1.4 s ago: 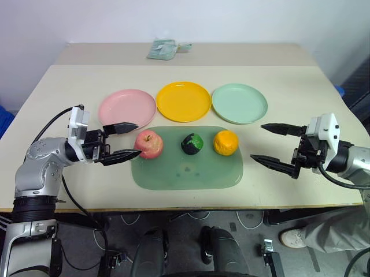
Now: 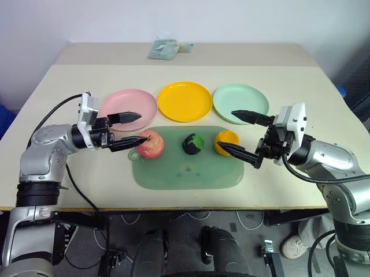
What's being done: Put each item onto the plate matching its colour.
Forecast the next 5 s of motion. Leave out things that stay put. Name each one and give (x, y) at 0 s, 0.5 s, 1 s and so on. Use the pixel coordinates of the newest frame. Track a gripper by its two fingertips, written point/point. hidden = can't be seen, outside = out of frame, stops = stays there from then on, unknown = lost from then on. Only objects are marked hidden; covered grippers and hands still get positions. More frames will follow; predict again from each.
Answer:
red apple: (150, 144) (143, 128) (134, 109) (120, 91) (122, 103) (122, 99) (122, 95) stops
dark green lump: (193, 144) (193, 144) (193, 144) (193, 144) (192, 144) (192, 144) (191, 144) (190, 144) (190, 144) (197, 119) (229, 89)
left gripper: (142, 116)/(148, 138) (135, 107)/(145, 125) (127, 92)/(142, 106) (112, 78)/(131, 87) (114, 91)/(134, 98) (121, 99)/(135, 112) (128, 108)/(135, 125) (133, 113)/(136, 134) (133, 113)/(136, 134) (132, 106)/(137, 126) (136, 89)/(148, 106)
right gripper: (231, 113)/(217, 142) (227, 108)/(212, 140) (224, 103)/(209, 136) (217, 98)/(201, 129) (206, 101)/(189, 126) (200, 112)/(184, 135) (194, 124)/(179, 144) (189, 132)/(177, 148) (188, 134)/(179, 147) (196, 109)/(185, 121) (230, 80)/(218, 87)

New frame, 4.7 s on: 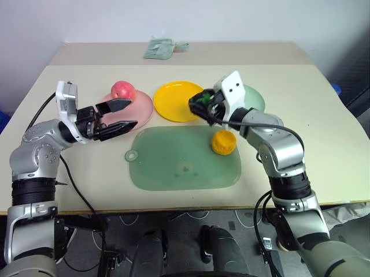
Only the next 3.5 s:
dark green lump: (202, 103) (237, 88) (233, 103) stops
yellow lump: (223, 142) (223, 142) (223, 142) (223, 142) (205, 116) (191, 97) (190, 104) (190, 106)
left gripper: (132, 101)/(138, 122) (137, 88)/(151, 103) (138, 102)/(149, 120) (136, 126)/(138, 145) (129, 113)/(140, 127) (125, 104)/(142, 115) (134, 113)/(144, 129) (138, 117)/(145, 136)
right gripper: (201, 93)/(188, 104) (240, 77)/(226, 82) (240, 87)/(220, 95) (227, 128)/(214, 148) (210, 107)/(195, 123) (199, 92)/(183, 107) (213, 102)/(199, 122) (230, 119)/(217, 144)

